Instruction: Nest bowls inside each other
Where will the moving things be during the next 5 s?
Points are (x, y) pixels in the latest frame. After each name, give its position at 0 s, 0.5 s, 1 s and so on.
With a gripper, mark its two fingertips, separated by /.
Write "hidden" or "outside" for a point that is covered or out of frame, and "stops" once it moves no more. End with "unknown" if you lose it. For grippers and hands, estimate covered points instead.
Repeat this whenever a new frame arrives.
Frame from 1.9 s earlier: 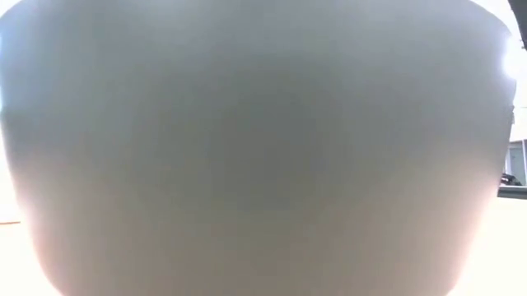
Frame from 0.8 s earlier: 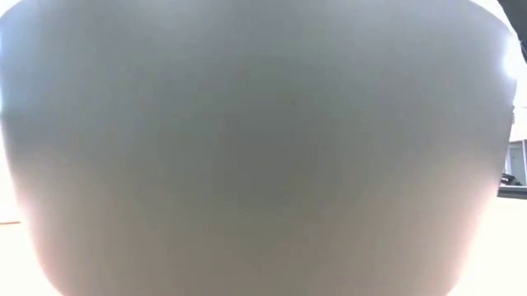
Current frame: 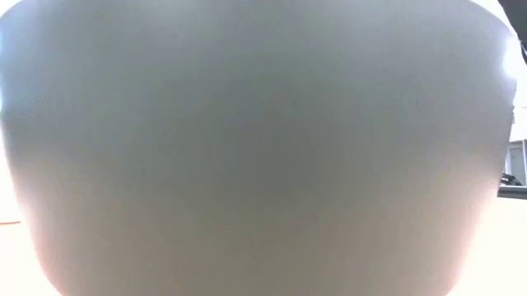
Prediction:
left gripper: outside outside outside outside outside (70, 115)/(54, 115) (70, 125)/(51, 125) (68, 136)/(47, 136) (65, 141)/(45, 141) (63, 145)/(45, 145) (59, 147)/(48, 147)
right gripper: (445, 160)/(451, 160) (445, 160)/(451, 160) (399, 131)/(405, 131) (357, 111)/(364, 111) (331, 132)/(338, 132) (319, 140)/(331, 140) (334, 127)/(351, 127) (354, 119)/(371, 119) (362, 119)/(379, 119) stops

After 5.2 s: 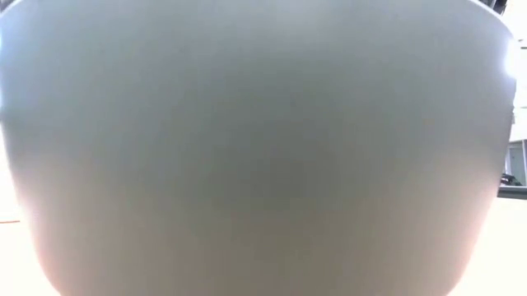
left gripper: (58, 148)/(49, 148) (56, 148)/(51, 148) (58, 145)/(53, 145) (121, 96)/(116, 96) (190, 85)/(185, 85) (228, 98)/(223, 98) (235, 112)/(230, 112) (237, 119)/(230, 119) (240, 119)/(226, 119) (240, 119)/(226, 119) (223, 109)/(210, 109)

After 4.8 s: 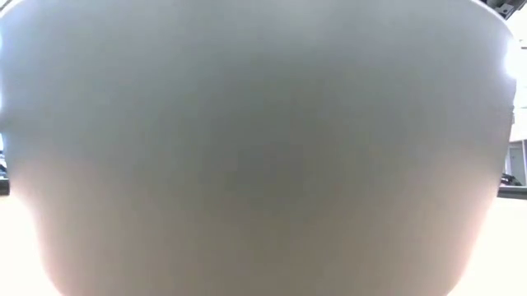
grey bowl: (257, 144) (257, 144) (257, 144) (257, 144) (257, 144) (257, 144) (257, 144) (296, 147) (345, 161) (374, 164) (415, 160)
left gripper: (240, 119)/(226, 119) (198, 95)/(185, 95) (159, 107)/(150, 107) (121, 119)/(114, 120) (89, 129)/(85, 130) stops
right gripper: (362, 119)/(379, 119) (362, 119)/(379, 119) (362, 109)/(382, 109) (362, 99)/(385, 99) (362, 90)/(387, 90) (362, 90)/(387, 95) (362, 98)/(387, 106) (367, 109)/(390, 118) (372, 122)/(388, 130) (382, 131)/(394, 139) (400, 128)/(409, 133)

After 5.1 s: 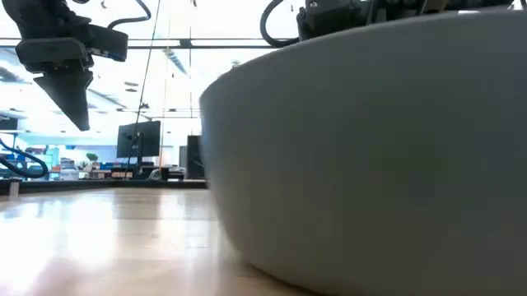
grey bowl: (423, 160) (441, 154) (359, 21) (285, 35) (270, 70) (273, 101) (276, 109) (278, 105) (279, 110) (280, 114) (280, 114)
left gripper: (90, 129)/(82, 131) (91, 129)/(83, 131) (92, 128)/(85, 130) (102, 131)/(96, 132) (112, 134)/(106, 135) (115, 136)/(110, 137) (116, 136)/(111, 137) stops
right gripper: (403, 127)/(412, 132) (412, 119)/(420, 123) (375, 29)/(381, 33) (312, 42)/(319, 46) (293, 77)/(299, 81) (299, 103)/(305, 106) (301, 111)/(308, 114) (301, 106)/(308, 109) (299, 95)/(299, 93) (296, 75)/(290, 69) (301, 81)/(296, 78)

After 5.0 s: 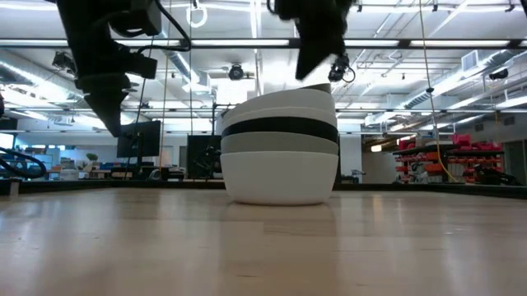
left gripper: (120, 136)/(115, 137) (133, 137)/(129, 139) (140, 135)/(136, 137) (152, 131)/(148, 133) (185, 116)/(182, 117) (223, 74)/(220, 77) (237, 71)/(234, 76) (235, 94)/(231, 100) (240, 97)/(234, 103) (245, 93)/(239, 99) (240, 95)/(235, 100)
right gripper: (301, 81)/(296, 78) (311, 96)/(309, 93) (317, 108)/(314, 104) (315, 112)/(311, 108) (279, 87)/(276, 84) (299, 91)/(295, 87) (310, 82)/(306, 78) (315, 65)/(310, 61) (319, 66)/(315, 62) (331, 105)/(327, 101) (327, 100)/(324, 96)

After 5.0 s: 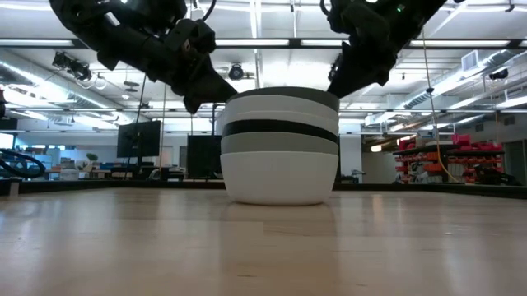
left gripper: (240, 95)/(235, 100) (242, 87)/(238, 93) (243, 80)/(241, 86) outside outside outside outside outside outside outside outside
right gripper: (327, 100)/(324, 96) (325, 81)/(321, 76) (322, 61)/(318, 57) outside outside outside outside outside outside outside outside

